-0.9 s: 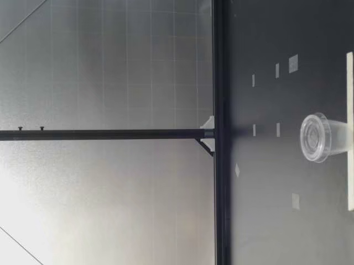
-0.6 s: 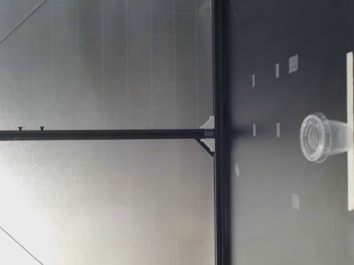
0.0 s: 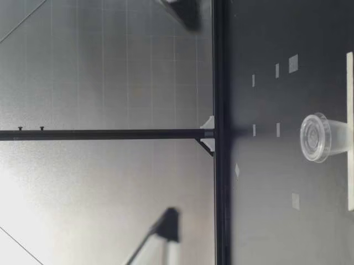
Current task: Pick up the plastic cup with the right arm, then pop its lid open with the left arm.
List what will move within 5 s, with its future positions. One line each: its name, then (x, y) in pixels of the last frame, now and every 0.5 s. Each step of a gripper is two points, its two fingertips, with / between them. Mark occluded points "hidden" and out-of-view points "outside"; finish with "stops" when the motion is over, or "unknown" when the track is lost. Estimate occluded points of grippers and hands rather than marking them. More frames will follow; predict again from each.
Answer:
clear plastic cup with lid: (324, 137) (324, 137) (324, 137) (325, 137) (324, 139) (324, 132) (324, 129) (311, 114) (150, 87) (169, 107) (187, 112)
right gripper: (196, 30)/(190, 29) (285, 71)/(273, 73) (339, 100)/(317, 97) (347, 120)/(323, 115) (348, 132)/(323, 124) (350, 140)/(317, 126) (349, 136)/(315, 123) (334, 117)/(304, 105) (165, 92)/(167, 99) (188, 114)/(178, 115) (210, 123)/(194, 121)
left gripper: (174, 209)/(170, 208) (254, 174)/(249, 172) (281, 170)/(274, 166) (293, 158)/(286, 154) (306, 155)/(299, 151) (320, 155)/(313, 151) (321, 153)/(314, 149) (282, 161)/(276, 158) (176, 154)/(227, 163) (110, 139)/(180, 136) (114, 134)/(187, 136)

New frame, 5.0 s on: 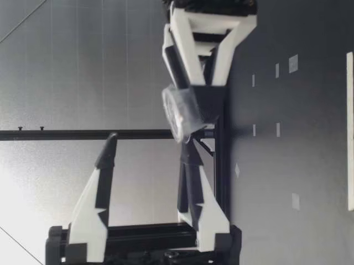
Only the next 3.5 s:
clear plastic cup with lid: (187, 112) (155, 92) (107, 64) (92, 46) (94, 47) stops
right gripper: (210, 123)/(194, 121) (173, 102)/(170, 108) (119, 73)/(129, 86) (102, 54)/(112, 70) stops
left gripper: (114, 134)/(187, 136) (125, 142)/(171, 141) (148, 155)/(156, 150) (153, 156)/(142, 150) stops

